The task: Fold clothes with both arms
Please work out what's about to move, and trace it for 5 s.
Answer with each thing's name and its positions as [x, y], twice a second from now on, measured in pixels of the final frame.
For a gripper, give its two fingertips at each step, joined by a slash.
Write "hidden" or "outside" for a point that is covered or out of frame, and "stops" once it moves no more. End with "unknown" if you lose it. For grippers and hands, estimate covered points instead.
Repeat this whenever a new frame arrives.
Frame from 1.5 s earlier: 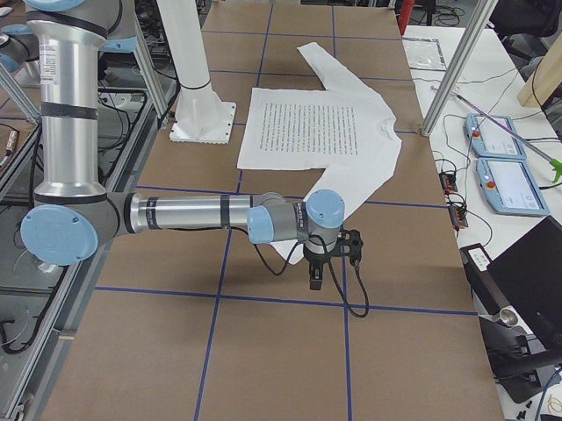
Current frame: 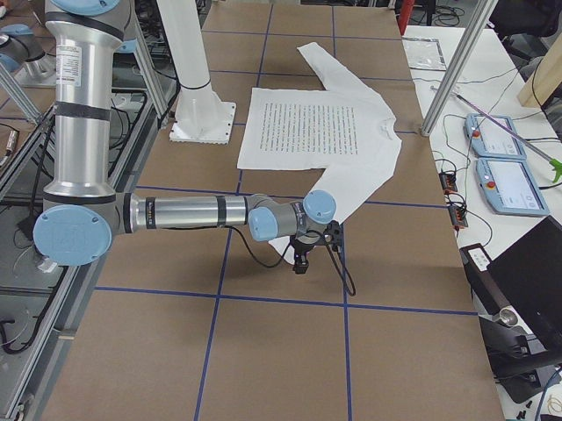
white long-sleeved shirt: [327, 140] [327, 140] [327, 140] [327, 140] [327, 140] [327, 140] [327, 140] [326, 135] [324, 130] [323, 125] [323, 125]
robot's right gripper: [293, 243]/[294, 268] [289, 246]/[286, 271] [296, 244]/[288, 267] [296, 245]/[289, 267] [295, 249]/[288, 268] [292, 256]/[290, 260] [293, 242]/[293, 243] [313, 188]/[313, 188] [343, 117]/[343, 117] [355, 73]/[355, 73] [349, 69]/[346, 72]

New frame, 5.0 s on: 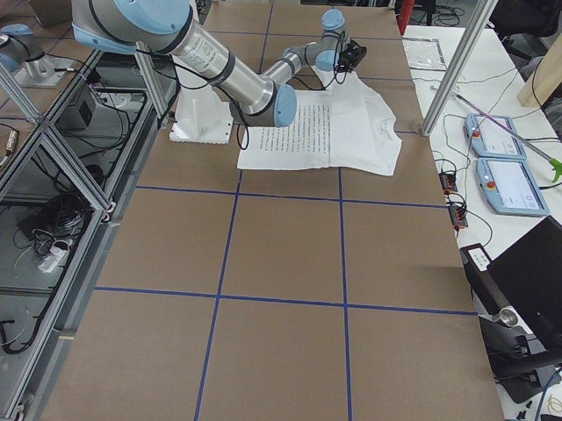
robot's left gripper: outside/[333, 2] [335, 6]/[329, 14] [332, 21]/[328, 28] [324, 31]/[323, 37] [317, 37]/[316, 42] [314, 41]/[313, 46] [313, 44]/[312, 47] [314, 43]/[314, 44] stops
robot's right gripper: [349, 69]/[346, 72] [348, 58]/[336, 73] [353, 84]/[339, 100] [353, 118]/[340, 137] [348, 133]/[335, 152] [347, 135]/[334, 154] stops

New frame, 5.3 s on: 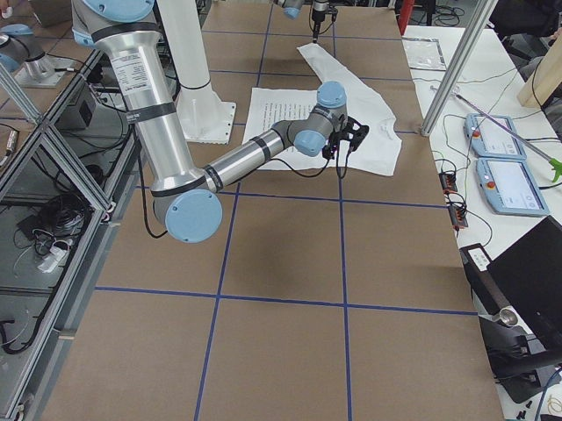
robot's left gripper: [315, 39]/[314, 43] [314, 41]/[313, 45] [312, 43]/[312, 46] [311, 46]/[311, 46] [318, 50]/[318, 50] [330, 77]/[330, 77] [342, 111]/[342, 111] [329, 130]/[329, 131] [323, 126]/[328, 129] [311, 107]/[315, 109] [306, 94]/[310, 96]
robot's right gripper: [346, 139]/[333, 158] [346, 139]/[333, 158] [346, 139]/[332, 158] [346, 139]/[332, 158] [346, 147]/[333, 166] [346, 169]/[335, 192] [340, 187]/[331, 211] [338, 190]/[329, 214] [333, 179]/[324, 202] [304, 145]/[292, 164] [260, 145]/[247, 159]

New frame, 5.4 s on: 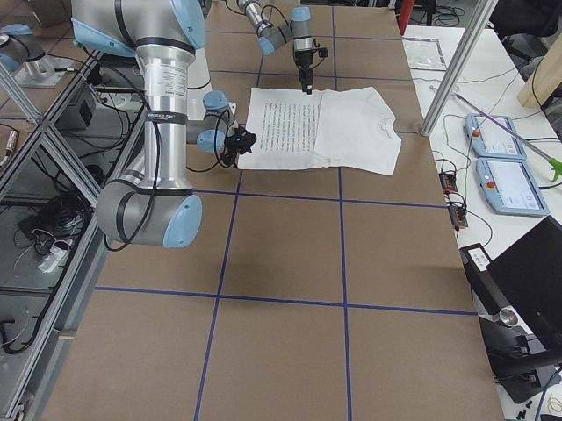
robot's left gripper: [305, 93]/[309, 95] [305, 93]/[309, 95] [305, 92]/[309, 94] [304, 92]/[309, 94] [304, 92]/[309, 94] [304, 91]/[309, 94] [304, 90]/[308, 91] [302, 87]/[306, 89] [282, 84]/[286, 88] [256, 84]/[259, 91] [248, 87]/[250, 93]
robot's right gripper: [249, 155]/[236, 168] [249, 158]/[236, 171] [248, 160]/[237, 171] [246, 160]/[235, 171] [244, 160]/[234, 170] [243, 161]/[234, 170] [239, 165]/[239, 165] [238, 160]/[238, 160] stops

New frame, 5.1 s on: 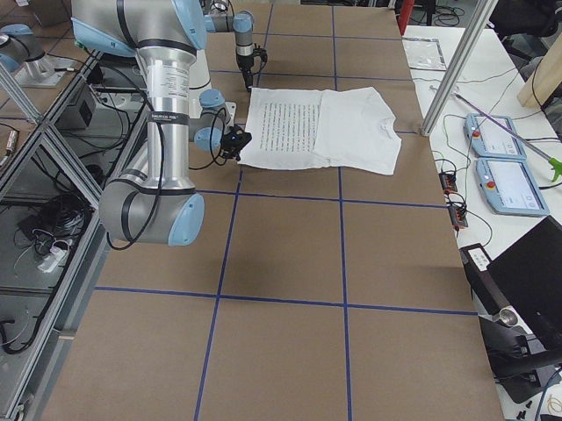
white long-sleeved shirt: [321, 131] [321, 131] [321, 131] [321, 130] [319, 130] [311, 128] [315, 129] [323, 130] [332, 131] [338, 131] [341, 131]
robot's left gripper: [248, 88]/[250, 92] [250, 88]/[252, 92] [251, 88]/[252, 91] [252, 90]/[252, 90] [250, 86]/[250, 86] [239, 78]/[239, 78] [248, 63]/[248, 63] [294, 67]/[294, 67] [341, 69]/[341, 69] [360, 76]/[360, 76] [365, 82]/[365, 82]
robot's right gripper: [239, 160]/[239, 160] [239, 160]/[239, 160] [239, 159]/[239, 159] [239, 159]/[239, 159] [237, 157]/[237, 157] [222, 149]/[222, 149] [239, 138]/[239, 138] [292, 129]/[292, 129] [335, 138]/[335, 138] [363, 153]/[363, 153] [368, 162]/[368, 162]

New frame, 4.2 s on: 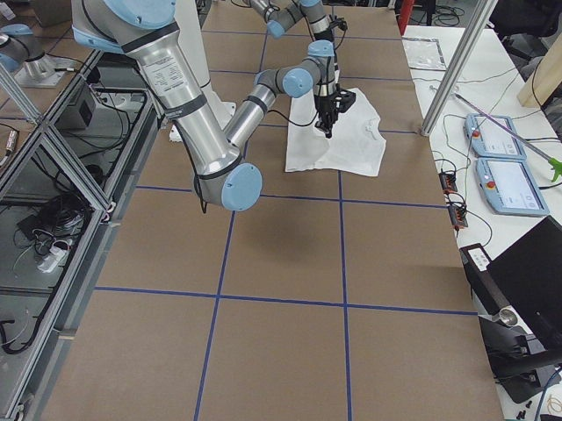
robot's left gripper: [351, 68]/[351, 68] [363, 79]/[363, 79] [365, 82]/[365, 82] [368, 81]/[368, 81] stops
robot's right gripper: [349, 142]/[349, 142] [366, 157]/[366, 157] [370, 164]/[370, 164] [376, 167]/[376, 167] [377, 165]/[377, 165] [381, 158]/[377, 164] [358, 154]/[351, 163] [326, 155]/[316, 165] [319, 155]/[309, 165] [312, 155]/[306, 161] [294, 153]/[294, 153]

